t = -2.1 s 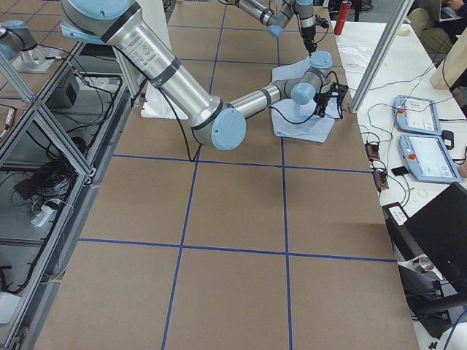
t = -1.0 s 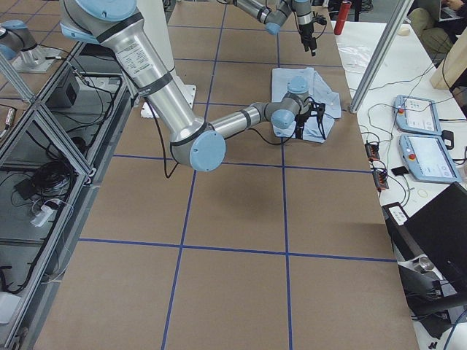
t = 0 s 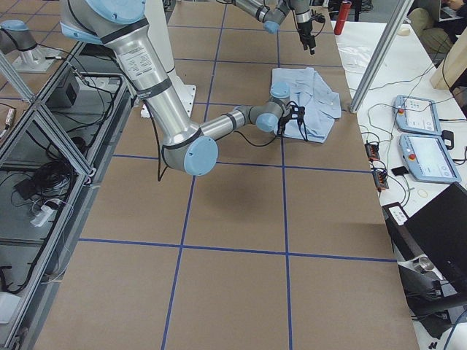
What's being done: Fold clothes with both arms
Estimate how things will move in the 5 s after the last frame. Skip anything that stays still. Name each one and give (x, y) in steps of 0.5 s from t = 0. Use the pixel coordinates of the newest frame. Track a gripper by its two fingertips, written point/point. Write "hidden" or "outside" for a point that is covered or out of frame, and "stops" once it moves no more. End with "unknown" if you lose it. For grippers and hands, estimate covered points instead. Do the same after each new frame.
light blue shirt: (304, 105) (302, 107) (299, 110) (284, 115) (255, 124) (227, 133) (227, 133) (227, 133) (227, 133) (227, 133) (230, 131)
robot's left gripper: (305, 50)/(311, 55) (304, 50)/(310, 54) (301, 48)/(306, 52) (297, 46)/(303, 49) (295, 47)/(301, 50) (291, 52)/(296, 55) (270, 71)/(275, 74) (246, 91)/(251, 96) (243, 92)/(248, 98) (243, 93)/(247, 98) (245, 95)/(245, 95)
robot's right gripper: (283, 128)/(281, 137) (281, 131)/(281, 131) (269, 134)/(269, 134) (226, 142)/(226, 142) (176, 129)/(176, 129) (166, 119)/(165, 128) (200, 99)/(198, 116) (224, 97)/(222, 115) (228, 98)/(225, 116) stops

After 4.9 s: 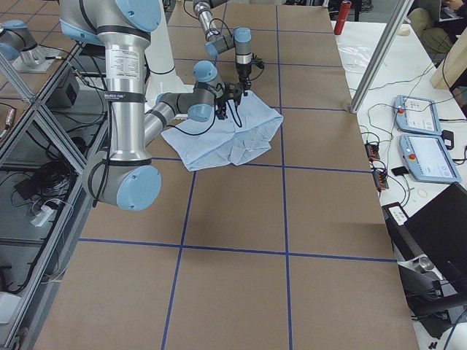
light blue shirt: (227, 133) (237, 125) (248, 118) (255, 116) (262, 114) (268, 113) stops
robot's left gripper: (245, 96)/(246, 97) (252, 89)/(252, 89) (274, 82)/(274, 82) (298, 89)/(298, 89) (308, 89)/(308, 89) (306, 82)/(310, 85) (291, 64)/(295, 69) (280, 54)/(283, 59) stops
robot's right gripper: (229, 99)/(226, 117) (232, 100)/(229, 118) (235, 102)/(232, 120) (238, 103)/(235, 121) (239, 104)/(236, 122) (242, 103)/(238, 120) (244, 96)/(242, 110) (237, 99)/(239, 110) (230, 100)/(234, 110) (227, 103)/(232, 112) (224, 105)/(230, 114)

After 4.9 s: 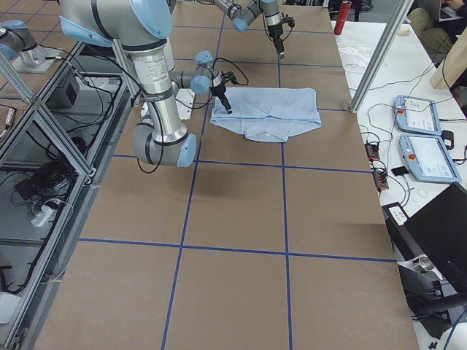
robot's right gripper: (225, 105)/(230, 113) (223, 107)/(229, 115) (224, 109)/(229, 117) (227, 111)/(232, 119) (226, 119)/(231, 127) (223, 135)/(228, 143) (235, 122)/(240, 131) (252, 109)/(257, 118) (262, 109)/(268, 117) (264, 114)/(270, 122) (270, 125)/(277, 133)

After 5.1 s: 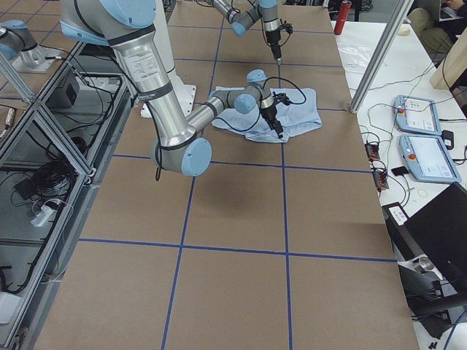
robot's left gripper: (276, 60)/(279, 65) (275, 61)/(278, 66) (275, 61)/(277, 66) (258, 69)/(261, 73) (231, 80)/(235, 86) (222, 83)/(226, 90) (218, 86)/(221, 92) (217, 88)/(219, 93) stops
robot's right gripper: (273, 130)/(280, 138) (277, 132)/(286, 141) (279, 122)/(287, 132) (268, 114)/(274, 126) (253, 115)/(254, 129) (244, 115)/(243, 129) stops

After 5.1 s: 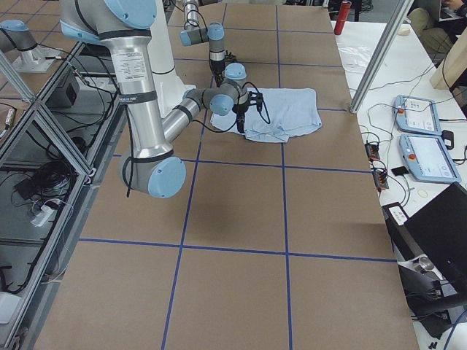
robot's right gripper: (243, 118)/(242, 133) (243, 119)/(242, 133) (242, 119)/(241, 133) (237, 115)/(234, 129) (227, 111)/(219, 123) (218, 111)/(208, 121) (220, 115)/(210, 124) (219, 117)/(209, 126) stops

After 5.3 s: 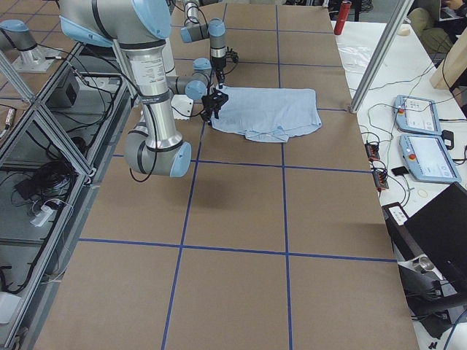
light blue shirt: (267, 113) (267, 113) (259, 111) (250, 108) (241, 105) (244, 105) (249, 106) (254, 106) (256, 107) stops
robot's left gripper: (221, 89)/(221, 89) (221, 89)/(221, 89) (219, 85)/(219, 85) (209, 74)/(209, 74) (199, 63)/(199, 63) (216, 63)/(217, 63) (239, 66)/(240, 66) (258, 69)/(258, 69) (268, 72)/(268, 72) (271, 78)/(271, 78) (274, 80)/(274, 80)
robot's right gripper: (215, 120)/(211, 124) (215, 119)/(215, 119) (216, 109)/(216, 109) (208, 98)/(208, 98) (196, 87)/(196, 87) (219, 91)/(219, 92) (243, 90)/(242, 91) (263, 92)/(263, 92) (276, 99)/(275, 99) (280, 107)/(279, 107) (281, 109)/(281, 109)

